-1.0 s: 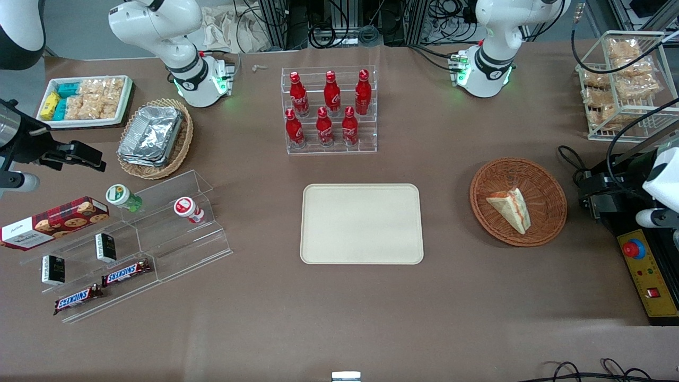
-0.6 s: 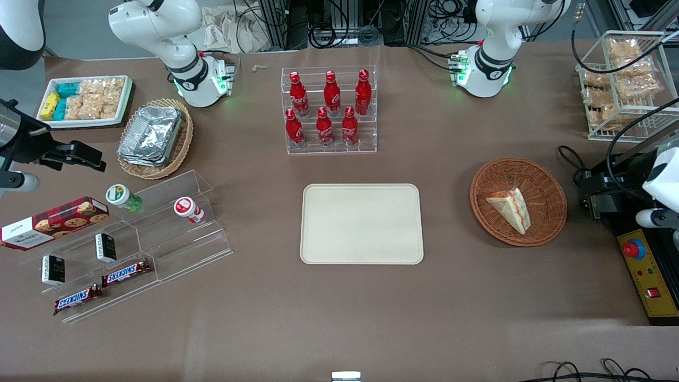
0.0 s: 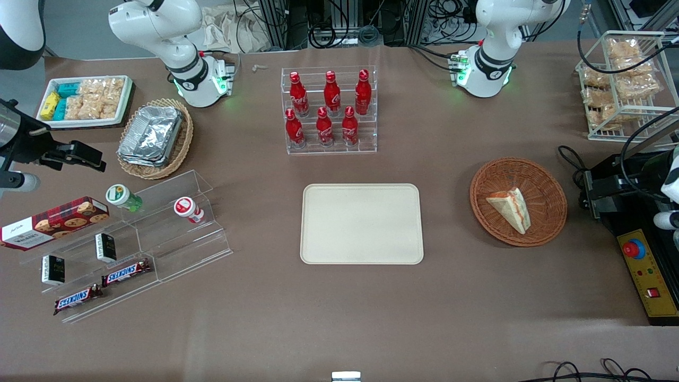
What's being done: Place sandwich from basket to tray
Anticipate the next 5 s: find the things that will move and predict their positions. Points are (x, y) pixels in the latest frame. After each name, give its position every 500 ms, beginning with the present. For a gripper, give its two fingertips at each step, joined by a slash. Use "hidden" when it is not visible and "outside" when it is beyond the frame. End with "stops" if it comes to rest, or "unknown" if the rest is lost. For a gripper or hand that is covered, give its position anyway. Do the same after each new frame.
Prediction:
triangular wrapped sandwich: (510, 208) (510, 208) (510, 208) (510, 208) (510, 208) (510, 208) (512, 208) (529, 209) (521, 209) (481, 212) (442, 221)
gripper: (593, 196)/(634, 193) (577, 198)/(616, 191) (551, 194)/(585, 186) (518, 197)/(547, 185) (504, 202)/(531, 189) (501, 205)/(523, 191) (504, 205)/(517, 195) (526, 201)/(531, 197) (523, 197)/(528, 194) (483, 200)/(489, 198) (441, 209)/(446, 208)

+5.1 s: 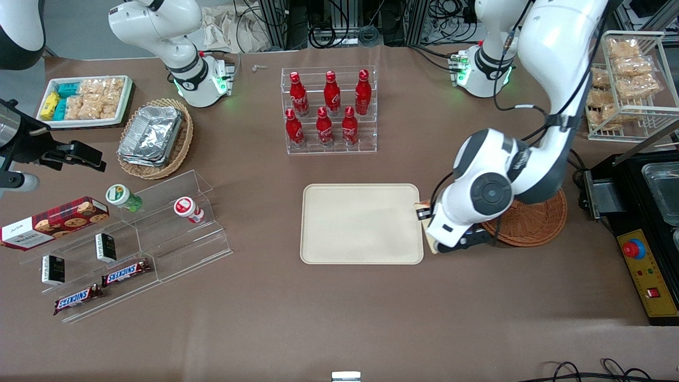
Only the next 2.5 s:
triangular wrapped sandwich: (431, 224) (405, 225) stops
gripper: (431, 214)/(436, 213) (404, 216)/(408, 215) (402, 216)/(410, 214) (413, 226)/(442, 220) (467, 223)/(501, 212) (524, 220)/(561, 210)

